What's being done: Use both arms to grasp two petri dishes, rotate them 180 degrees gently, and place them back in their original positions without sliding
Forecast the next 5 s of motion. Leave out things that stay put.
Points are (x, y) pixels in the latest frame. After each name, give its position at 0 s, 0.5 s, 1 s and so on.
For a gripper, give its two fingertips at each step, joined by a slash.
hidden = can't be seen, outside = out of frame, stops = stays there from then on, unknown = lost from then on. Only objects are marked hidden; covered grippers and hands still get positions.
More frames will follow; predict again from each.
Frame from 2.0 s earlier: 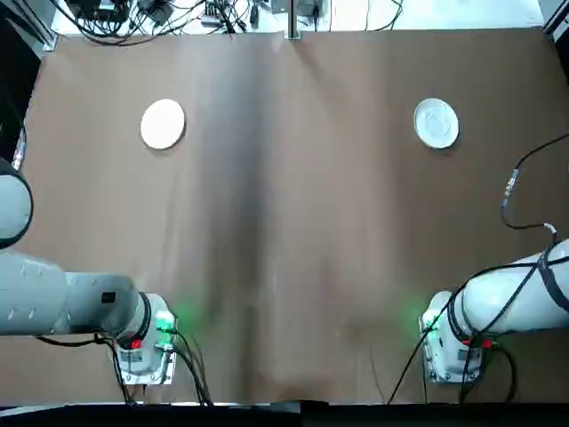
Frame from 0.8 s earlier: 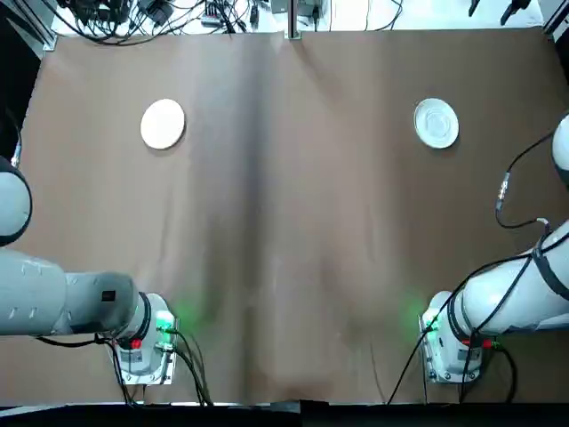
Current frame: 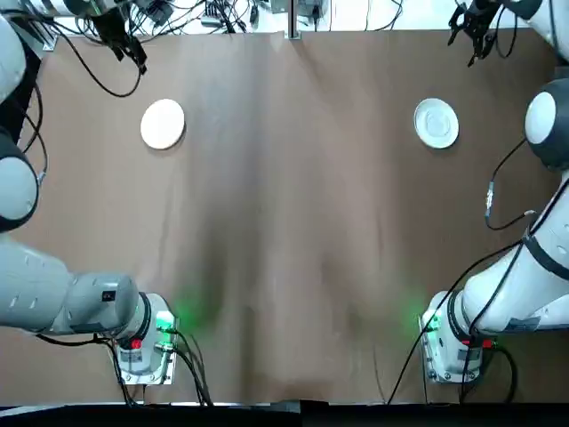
clear petri dish: (162, 125) (162, 125) (162, 125) (162, 125) (162, 125) (162, 125) (162, 125) (162, 125) (162, 124) (160, 119) (156, 101)
clear petri dish: (437, 122) (437, 122) (437, 122) (437, 122) (437, 122) (437, 122) (437, 122) (437, 122) (438, 114) (445, 99) (455, 90)
left gripper: (144, 73)/(121, 61) (154, 95)/(142, 80) (149, 107)/(142, 101) (149, 120)/(141, 117) (150, 129)/(141, 126) (154, 137)/(144, 133) (156, 139)/(146, 135) (158, 137)/(148, 135) (158, 135)/(149, 134) (159, 129)/(152, 128) (164, 112)/(159, 110)
right gripper: (449, 44)/(469, 66) (445, 64)/(458, 87) (438, 81)/(445, 104) (435, 95)/(438, 109) (433, 103)/(435, 114) (433, 109)/(434, 117) (432, 112)/(434, 117) (433, 113)/(435, 117) (433, 103)/(435, 106) (437, 86)/(440, 89) (444, 77)/(446, 79)

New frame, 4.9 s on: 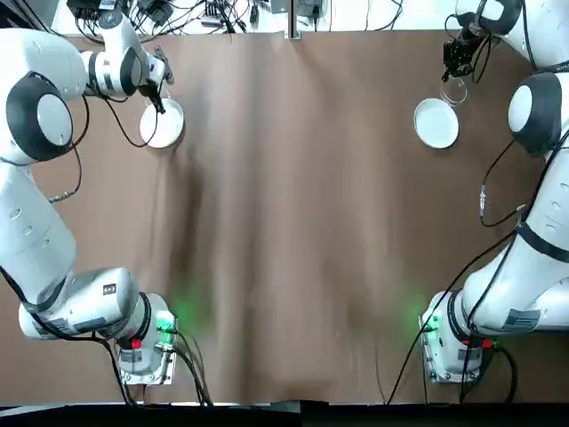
clear petri dish: (156, 101) (154, 101) (158, 103) (163, 105) (164, 109) (164, 112) (163, 115) (162, 119) stops
clear petri dish: (453, 92) (462, 78) (464, 71) (461, 78) (455, 78) (453, 77) (448, 88) (442, 104) (437, 117) (437, 122) (437, 124)
left gripper: (164, 113)/(159, 110) (164, 109)/(161, 107) (170, 107)/(169, 103) (172, 105)/(174, 101) (168, 106)/(169, 102) (168, 110)/(171, 107) (167, 114)/(171, 110) (165, 118)/(169, 111) (163, 121)/(168, 108) (157, 111)/(174, 95) (149, 92)/(179, 83)
right gripper: (443, 78)/(445, 81) (449, 66)/(451, 68) (451, 62)/(453, 64) (447, 71)/(450, 74) (442, 76)/(445, 78) (443, 81)/(447, 83) (443, 92)/(446, 95) (440, 107)/(444, 109) (438, 119)/(441, 121) (437, 123)/(440, 125) (440, 117)/(441, 127)

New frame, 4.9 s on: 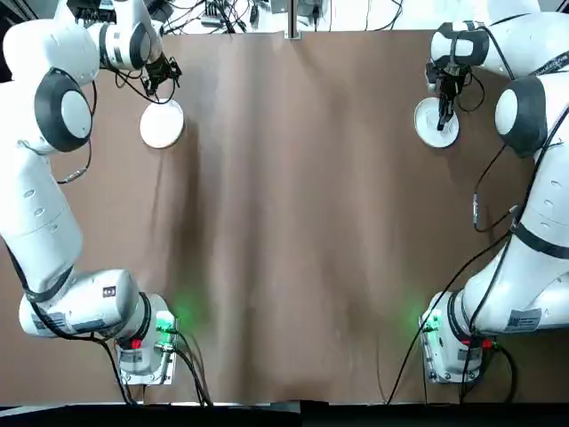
left gripper: (149, 96)/(179, 86) (149, 67)/(178, 59) (149, 50)/(178, 43) outside outside outside outside outside outside outside outside
right gripper: (439, 120)/(440, 130) (445, 97)/(446, 110) (450, 73)/(454, 86) (452, 48)/(466, 55) (454, 23)/(478, 24) outside outside outside outside outside outside

